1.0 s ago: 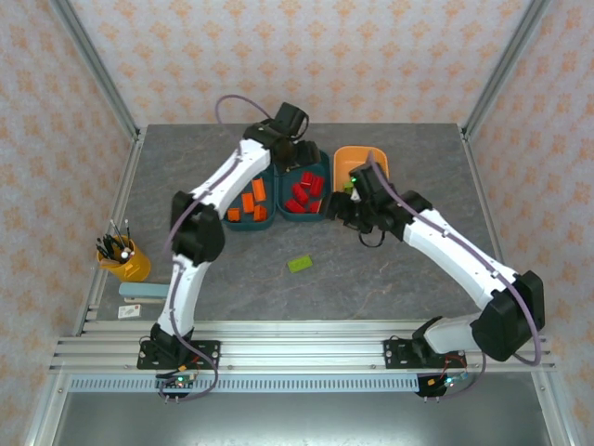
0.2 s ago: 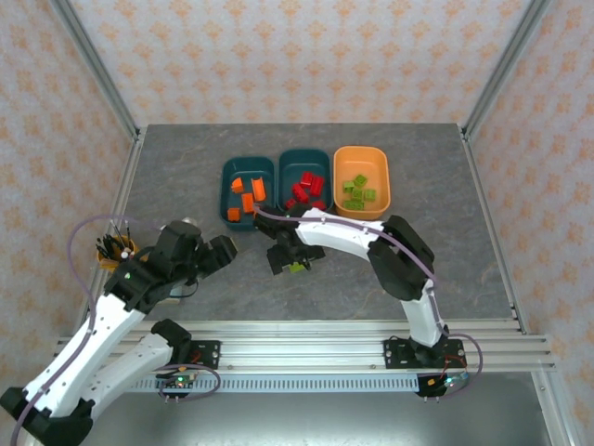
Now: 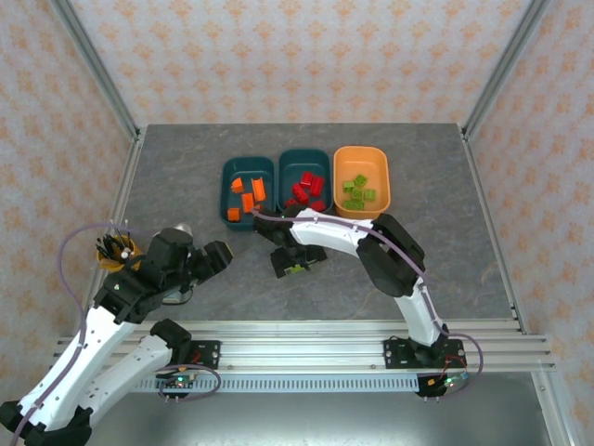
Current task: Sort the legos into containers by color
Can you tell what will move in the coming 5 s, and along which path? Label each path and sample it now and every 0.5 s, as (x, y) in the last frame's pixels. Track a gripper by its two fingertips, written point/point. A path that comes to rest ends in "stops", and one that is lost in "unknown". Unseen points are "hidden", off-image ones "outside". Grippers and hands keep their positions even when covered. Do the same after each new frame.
long green lego brick: (300, 264) (300, 264) (301, 263) (334, 220) (355, 176) (355, 161) (355, 164) stops
robot's left gripper: (203, 268)/(227, 253) (209, 272)/(232, 257) (214, 270)/(238, 256) (240, 247)/(263, 235) (277, 193)/(300, 180) (293, 156)/(316, 143) (292, 158)/(316, 146) (267, 171)/(293, 160) (224, 217)/(258, 205) (169, 218)/(206, 215) (171, 216)/(204, 214)
robot's right gripper: (288, 272)/(316, 260) (290, 268)/(311, 260) (292, 268)/(311, 262) (320, 216)/(340, 216) (346, 165)/(363, 168) (349, 162)/(365, 165) (346, 158)/(368, 162) (373, 155)/(399, 164) (400, 222)/(434, 236) (419, 217)/(454, 234) (411, 216)/(443, 227)

